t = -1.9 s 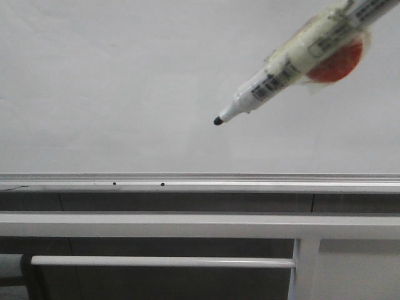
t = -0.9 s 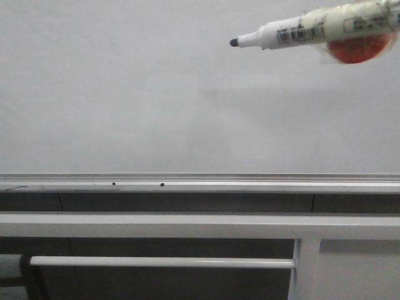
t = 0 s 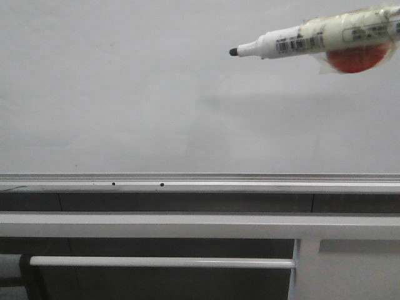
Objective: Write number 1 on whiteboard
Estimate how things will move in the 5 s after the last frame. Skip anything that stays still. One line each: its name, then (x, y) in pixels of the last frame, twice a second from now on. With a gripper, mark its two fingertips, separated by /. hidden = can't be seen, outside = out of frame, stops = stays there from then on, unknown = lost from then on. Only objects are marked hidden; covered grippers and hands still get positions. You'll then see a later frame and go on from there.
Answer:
white marker with taped red magnet: (367, 28) (347, 85) (283, 79) (294, 70) (305, 61) (299, 75) (268, 124) (237, 173) (235, 146) (241, 124) (225, 109)
left gripper: outside outside outside outside outside outside outside outside (61, 131)/(64, 193) (104, 119)/(110, 175) (138, 116)/(146, 167)
right gripper: outside outside (324, 62)/(333, 70) (333, 53)/(342, 60) (342, 43)/(351, 51) (336, 57)/(345, 61) (305, 105)/(316, 102) (275, 153)/(287, 143) (266, 117)/(280, 115) (268, 88)/(284, 92) (257, 65)/(277, 75)

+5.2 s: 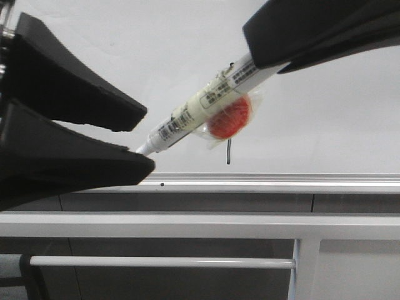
white marker with taped red magnet: (215, 96) (212, 95) (210, 94) (211, 96) (207, 80) (159, 15) (43, 14) (55, 66) (66, 119) (71, 132) (73, 118)
left gripper: (141, 119)/(150, 170) (152, 117)/(162, 167) (161, 116)/(171, 164) (160, 121)/(172, 161) (158, 115)/(173, 148) (129, 78)/(149, 98) (48, 87)/(65, 94) (56, 134)/(71, 140) (63, 181)/(78, 187) (73, 192)/(78, 213) (84, 179)/(72, 227)
right gripper: (250, 47)/(272, 61) (247, 45)/(269, 60) (243, 43)/(268, 58) (239, 42)/(272, 56) (212, 17)/(275, 43) outside outside outside outside outside outside

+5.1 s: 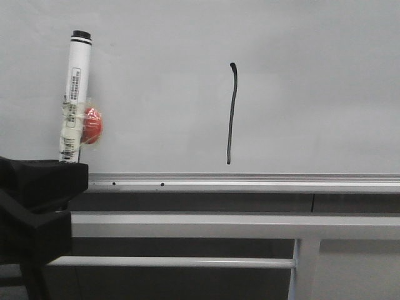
white marker with taped red magnet: (73, 115) (68, 101) (61, 89) (63, 84) (70, 89) (63, 102) (46, 114) (64, 94) (59, 92) (57, 90) (61, 88)
left gripper: (86, 177)/(71, 230) (86, 162)/(83, 198) (86, 149)/(94, 169) (91, 144)/(101, 159) (98, 148)/(112, 164) (94, 160)/(112, 175) (83, 172)/(105, 182) (93, 157)/(139, 174) (85, 154)/(134, 168) (82, 150)/(131, 164) (86, 147)/(131, 162)

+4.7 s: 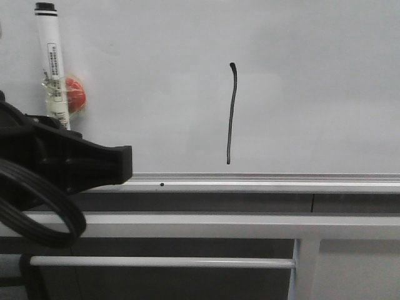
white marker with taped red magnet: (56, 89) (65, 88) (71, 87) stops
left gripper: (82, 149)/(131, 163) (88, 147)/(131, 161) (87, 146)/(125, 157) (72, 160)/(100, 226) (65, 183)/(79, 206) (112, 162)/(125, 173) (135, 145)/(149, 159) outside outside outside outside

